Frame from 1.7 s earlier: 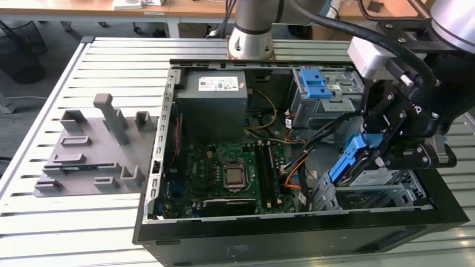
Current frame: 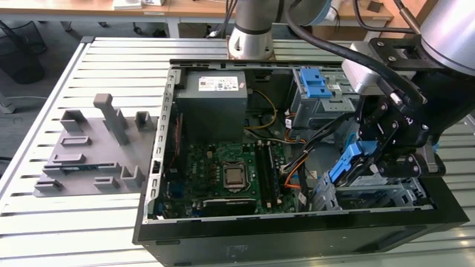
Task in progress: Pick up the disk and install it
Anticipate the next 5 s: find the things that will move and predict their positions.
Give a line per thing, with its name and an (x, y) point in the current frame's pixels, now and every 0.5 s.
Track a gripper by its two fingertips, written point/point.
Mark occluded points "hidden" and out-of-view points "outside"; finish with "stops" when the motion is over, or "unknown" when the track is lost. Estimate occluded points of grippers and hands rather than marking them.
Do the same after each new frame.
hard disk in blue caddy: (367, 174) (365, 175) (364, 177) (363, 178) (362, 179) (362, 180) (362, 180) (362, 180) (360, 183) (356, 187) (353, 191)
gripper: (358, 155)/(365, 172) (356, 157)/(364, 174) (355, 159)/(362, 176) (354, 161)/(361, 178) (353, 163)/(359, 180) stops

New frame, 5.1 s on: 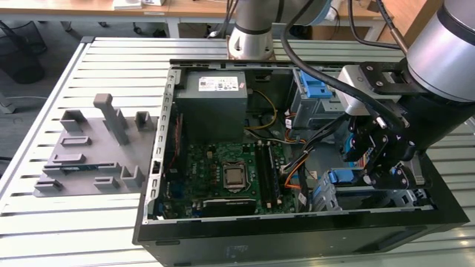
gripper: (351, 161)/(359, 182) (352, 165)/(357, 177) (354, 169)/(355, 173) (354, 171)/(355, 172) (354, 170)/(355, 171) (354, 170)/(355, 171) (357, 170)/(357, 171) (363, 170)/(363, 171) (365, 168)/(366, 169) (369, 164)/(369, 165) (377, 162)/(377, 164)

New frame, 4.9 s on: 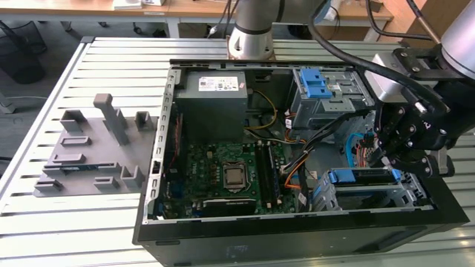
gripper: (375, 163)/(376, 164) (383, 161)/(383, 162) (390, 160)/(390, 161) (394, 158)/(395, 159) (394, 155)/(394, 156) (393, 153)/(393, 154) (390, 147)/(390, 148) (388, 142)/(389, 143) (385, 135)/(386, 136) stops

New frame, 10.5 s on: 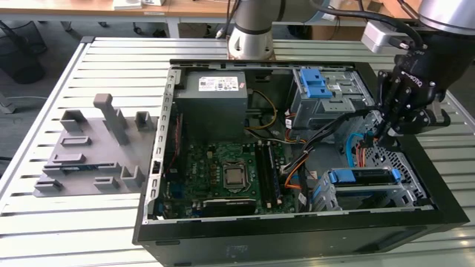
gripper: (382, 138)/(384, 142) (383, 143)/(385, 146) (382, 144)/(385, 147) (382, 145)/(384, 149) (382, 148)/(384, 152) (384, 152)/(386, 156) (384, 154)/(386, 158) (384, 154)/(386, 158) (383, 154)/(386, 159) (382, 155)/(385, 160) (379, 153)/(382, 157)

